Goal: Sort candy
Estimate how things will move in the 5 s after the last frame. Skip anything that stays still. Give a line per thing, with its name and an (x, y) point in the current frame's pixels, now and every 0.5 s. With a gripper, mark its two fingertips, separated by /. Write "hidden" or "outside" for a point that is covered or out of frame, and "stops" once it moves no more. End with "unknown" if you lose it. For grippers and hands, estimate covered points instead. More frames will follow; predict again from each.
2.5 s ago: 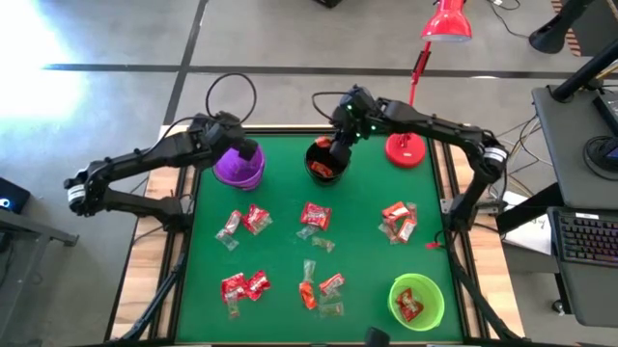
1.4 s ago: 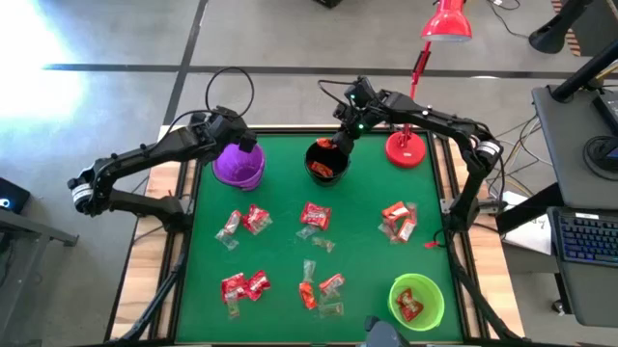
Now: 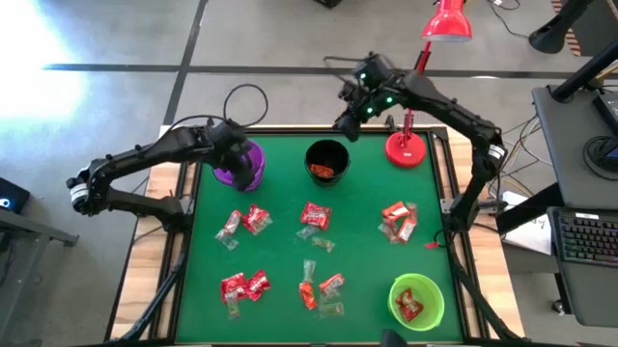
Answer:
robot's left gripper: (245, 166)/(249, 171) (231, 201)/(236, 208) (220, 224)/(224, 233) (227, 229)/(229, 239) (225, 230)/(224, 241) (232, 235)/(231, 246) (230, 237)/(229, 247) (229, 246)/(229, 249) (234, 245)/(234, 245) (235, 193)/(235, 193) (230, 161)/(230, 161)
robot's right gripper: (332, 126)/(335, 121) (345, 119)/(348, 114) (354, 141)/(358, 136) (364, 145)/(366, 139) (363, 145)/(366, 139) (362, 145)/(365, 140) (360, 152)/(363, 146) (358, 158)/(361, 153) stops

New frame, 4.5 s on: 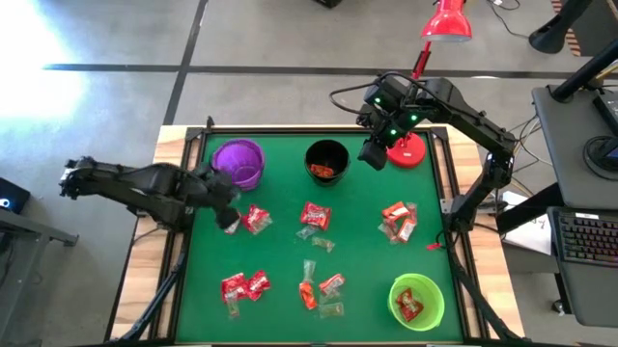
red and white wrapped candy: (331, 283) (331, 283) (331, 283) (331, 283) (331, 283) (331, 283) (331, 283) (330, 281) (328, 279) (327, 268) (327, 223)
robot's left gripper: (235, 193)/(235, 193) (230, 161)/(230, 161) (239, 157)/(241, 158) (244, 158)/(248, 162) (245, 154)/(250, 159) (245, 154)/(250, 159) (245, 154)/(250, 159) (246, 156)/(251, 161) (246, 158)/(251, 162) (246, 162)/(250, 167) (251, 176)/(254, 182)
robot's right gripper: (358, 158)/(361, 153) (356, 157)/(359, 151) (357, 158)/(360, 152) (356, 184)/(356, 177) (352, 237)/(351, 229) (336, 257)/(333, 249) (331, 282)/(328, 274) (329, 289)/(326, 282) (329, 283)/(328, 280) (326, 269)/(326, 269) (332, 224)/(332, 224)

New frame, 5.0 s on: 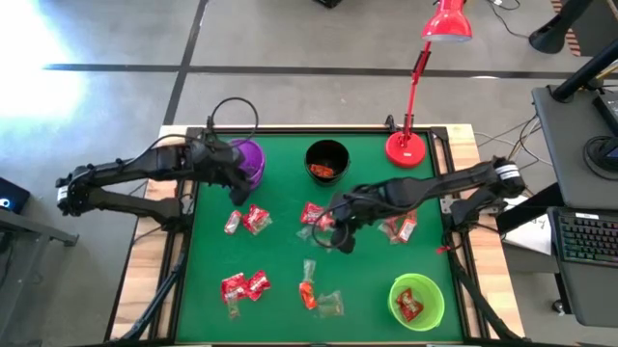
red and white wrapped candy: (327, 223) (331, 199) (333, 171) (336, 143) (335, 125) (331, 123) (330, 123) (330, 122) (328, 125) (323, 143) (321, 154)
robot's left gripper: (251, 176)/(254, 182) (260, 170)/(264, 175) (257, 153)/(262, 158) (242, 127)/(249, 131) (240, 114)/(247, 118) (236, 105)/(244, 109) (237, 108)/(245, 111) (226, 100)/(234, 103) stops
robot's right gripper: (332, 224)/(332, 224) (333, 198)/(333, 198) (331, 164)/(331, 163) (336, 136)/(336, 136) (337, 123)/(337, 123) (331, 123)/(331, 122) (331, 122)/(331, 122) (334, 115)/(334, 115) (330, 127)/(330, 127) (324, 138)/(324, 138) (322, 154)/(322, 153)

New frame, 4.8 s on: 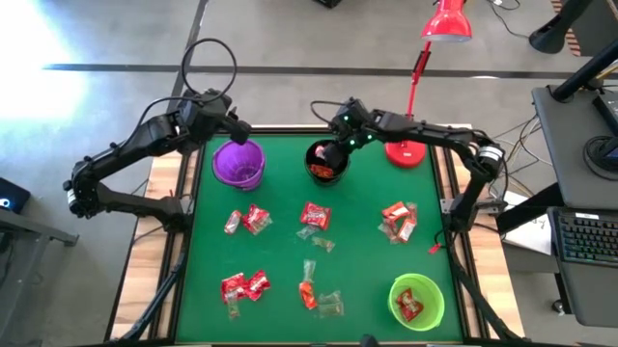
red and white wrapped candy: (323, 153) (320, 155) (317, 161) stops
robot's left gripper: (228, 103)/(235, 107) (229, 104)/(236, 109) (234, 111)/(240, 117) (239, 120)/(244, 127) (241, 122)/(246, 130) (247, 130)/(251, 138) (247, 133)/(251, 141) (246, 137)/(251, 144) (246, 138)/(251, 145) (246, 138)/(251, 145) (242, 145)/(246, 151)
robot's right gripper: (324, 153)/(324, 152) (321, 157)/(323, 155) (318, 153)/(320, 151) (312, 154)/(314, 152) (324, 210)/(324, 207) (339, 244)/(339, 240) (340, 265)/(340, 261) (334, 286)/(333, 281) (337, 297)/(336, 290) (336, 302)/(334, 295) (335, 299)/(335, 299)

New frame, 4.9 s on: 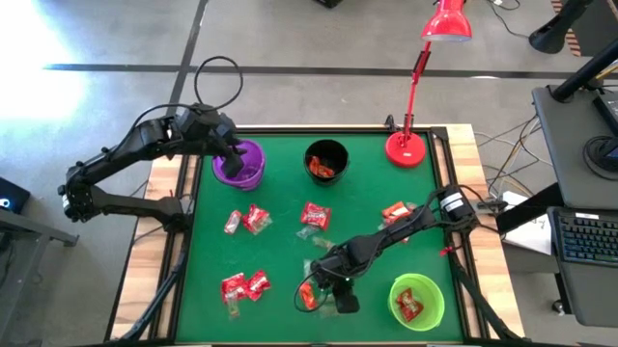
clear wrapped candy: (329, 298) (315, 258) (301, 217) (289, 181) (286, 174) (287, 174) (288, 174) (275, 169) (254, 158) hidden hidden
robot's left gripper: (242, 144)/(246, 151) (247, 154)/(251, 160) (265, 167)/(265, 174) (276, 170)/(274, 177) (280, 172)/(277, 179) (289, 167)/(287, 174) (287, 172)/(287, 172) (277, 169)/(277, 169) (249, 158)/(249, 158) (247, 159)/(247, 160) (247, 158)/(248, 163)
robot's right gripper: (336, 299)/(335, 299) (326, 278)/(326, 278) (308, 221)/(308, 221) (291, 188)/(291, 188) (289, 179)/(289, 179) (290, 177)/(290, 177) stops

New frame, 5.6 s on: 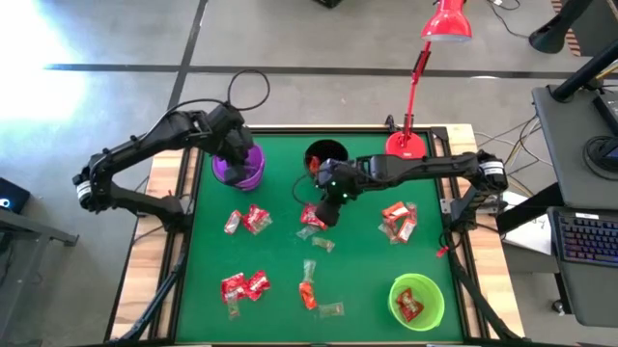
robot's right gripper: (319, 204)/(321, 200) (371, 200)/(374, 197) (391, 215)/(395, 213) (403, 219)/(408, 219) (396, 223)/(400, 222) (392, 222)/(396, 221) (393, 227)/(398, 226) (387, 226)/(391, 225) (388, 230)/(397, 228) (400, 225)/(411, 226) (403, 227)/(413, 228)

